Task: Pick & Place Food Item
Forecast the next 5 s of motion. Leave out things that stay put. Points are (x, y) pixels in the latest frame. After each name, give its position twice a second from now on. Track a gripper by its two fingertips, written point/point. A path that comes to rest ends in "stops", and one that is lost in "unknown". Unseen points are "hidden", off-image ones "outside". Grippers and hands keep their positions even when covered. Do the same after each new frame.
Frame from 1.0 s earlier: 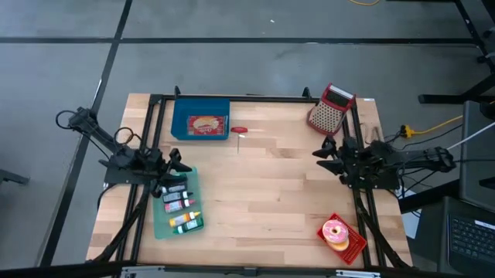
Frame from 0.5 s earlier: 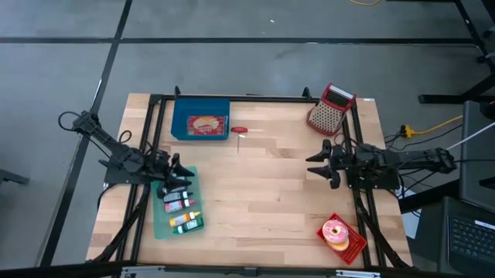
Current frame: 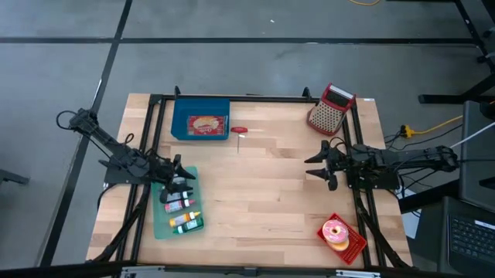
robot's left gripper: (196, 179)/(193, 188) (197, 184)/(194, 193) (194, 179)/(191, 188) (194, 164)/(191, 173) (194, 163)/(191, 172) (194, 163)/(191, 172) (188, 184)/(182, 193) (191, 179)/(185, 188) stops

